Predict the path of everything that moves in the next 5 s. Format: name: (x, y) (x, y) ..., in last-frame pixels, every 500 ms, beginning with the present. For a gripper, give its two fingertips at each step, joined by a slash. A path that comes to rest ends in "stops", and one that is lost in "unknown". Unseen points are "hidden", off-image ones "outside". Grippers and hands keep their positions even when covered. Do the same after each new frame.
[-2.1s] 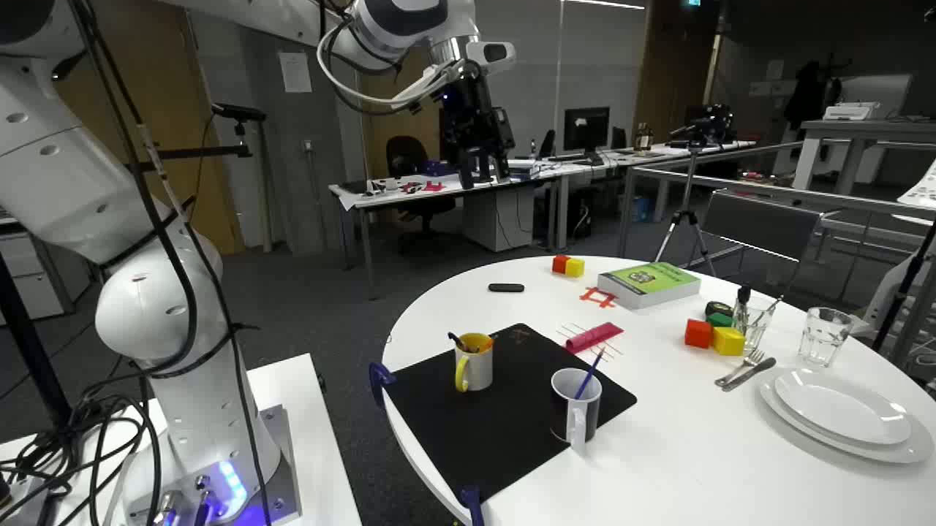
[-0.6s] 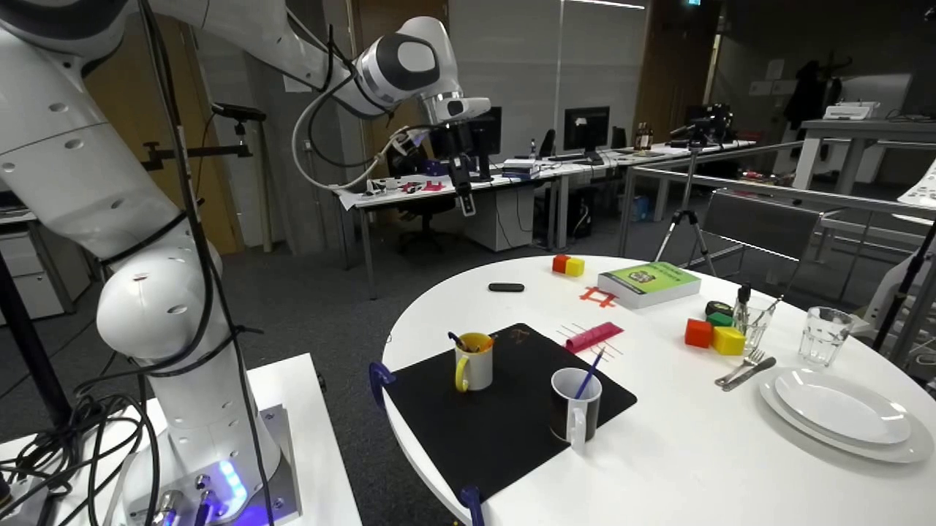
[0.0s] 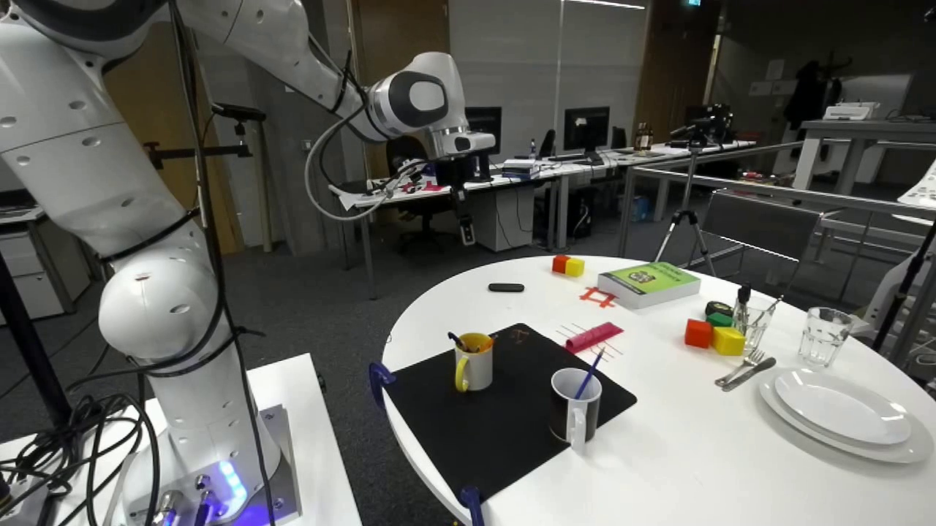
gripper: (472, 243)/(468, 236) (474, 246)/(473, 239) (478, 276)/(485, 267) (486, 294)/(496, 283) (488, 301)/(496, 289) (485, 309)/(494, 298) (486, 328)/(496, 317) (487, 334)/(498, 323) (486, 338)/(496, 326) stops

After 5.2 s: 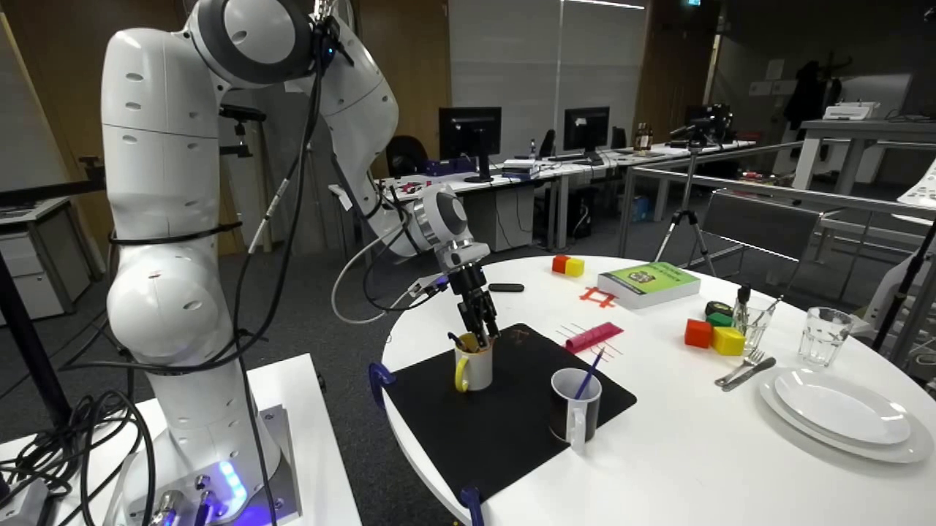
orange pen: (477, 359) (477, 359) (477, 359) (478, 349) (483, 325) (492, 308) (502, 294) (512, 281) (512, 281) (513, 282) (532, 301)
gripper: (487, 347)/(497, 337) (493, 348)/(496, 345) (494, 345)/(495, 343) (498, 334)/(500, 332) (504, 304)/(505, 302) (508, 279)/(510, 277) (522, 255)/(526, 254) (525, 253)/(528, 252) (525, 253)/(528, 252) (525, 253)/(528, 252) (529, 269)/(532, 267)

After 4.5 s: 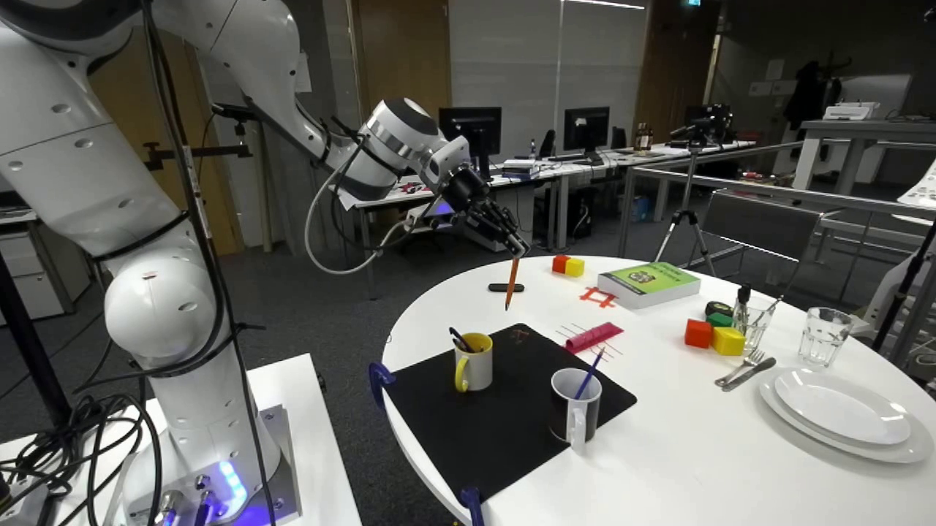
orange pen: (512, 281) (531, 299) (550, 318) (568, 337) (584, 351) (585, 363) (585, 374) (579, 402) stops
gripper: (525, 253)/(528, 252) (527, 266)/(531, 265) (563, 292)/(566, 291) (586, 308)/(588, 307) (601, 321)/(602, 320) (606, 334)/(607, 333) (602, 349)/(603, 348) (599, 352)/(602, 348) (601, 319)/(605, 311) (574, 294)/(573, 282) (521, 307)/(514, 295)

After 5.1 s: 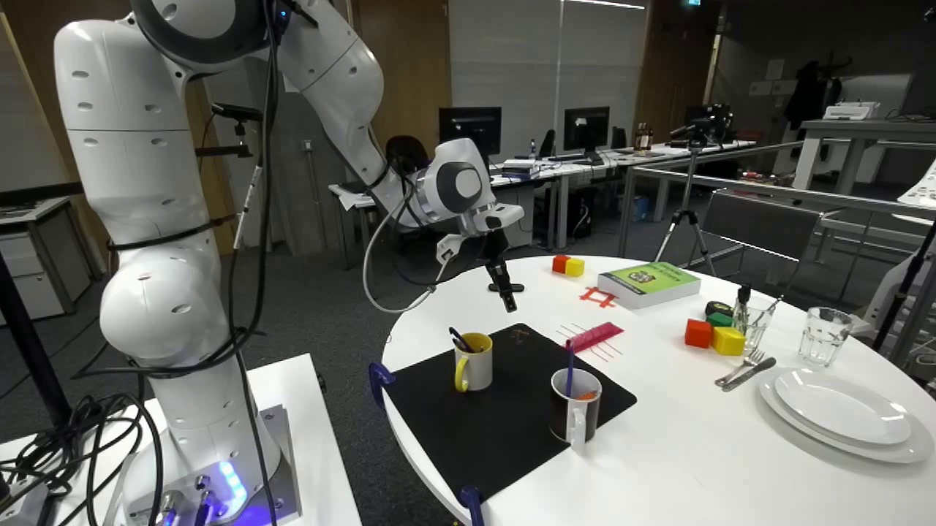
gripper: (515, 309)/(508, 296) (501, 308)/(499, 294) (501, 309)/(504, 294) (499, 311)/(503, 296) (496, 314)/(502, 299) (477, 327)/(494, 312) (463, 337)/(488, 325) (463, 341)/(491, 329) (461, 348)/(490, 339) (466, 356)/(496, 346) (468, 358)/(497, 347)

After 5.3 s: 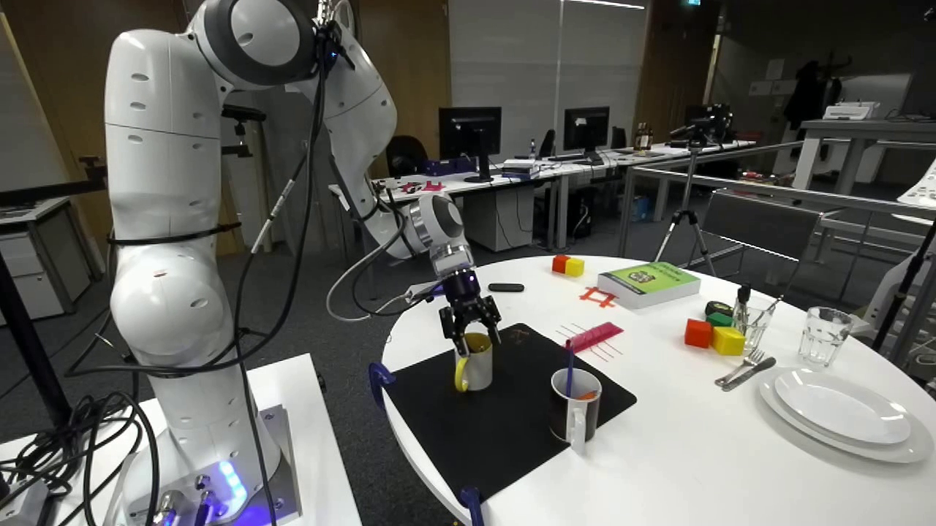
black and silver pen: (471, 357) (471, 357) hidden hidden (486, 321) (509, 308) (540, 310) (552, 334) (571, 346) (585, 358) (585, 373)
gripper: (469, 356)/(497, 344) (474, 354)/(493, 345) (484, 350)/(487, 348) (489, 339)/(492, 337) (500, 312)/(502, 310) (523, 288)/(526, 286) (556, 284)/(559, 282) (568, 304)/(571, 303) (587, 321)/(589, 320) (603, 327)/(605, 326) (600, 346)/(602, 344)

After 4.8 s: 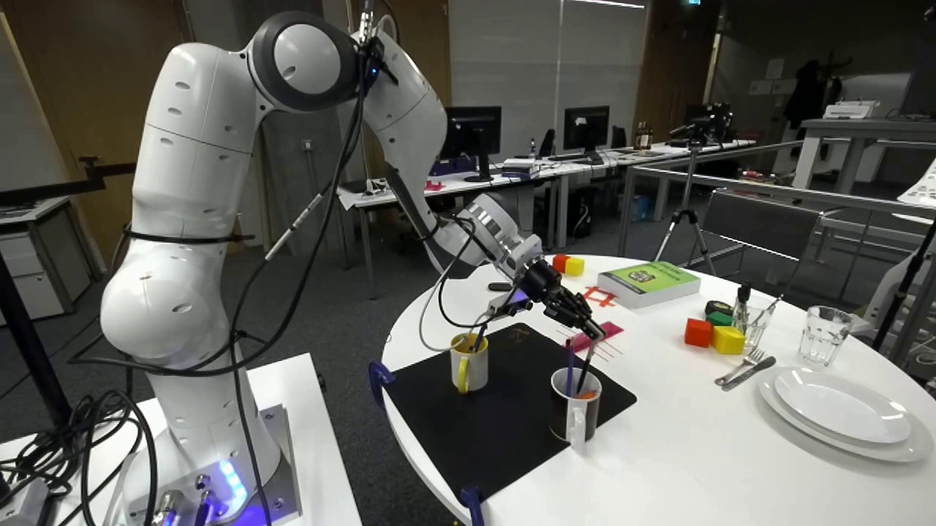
gripper: (602, 338)/(604, 337) (592, 354)/(599, 349) (577, 346)/(593, 335) (564, 309)/(582, 296) (523, 302)/(535, 286) (495, 307)/(504, 292) (485, 306)/(486, 291) (485, 318)/(477, 305) (496, 326)/(479, 315) (496, 331)/(474, 320) (499, 328)/(485, 323)

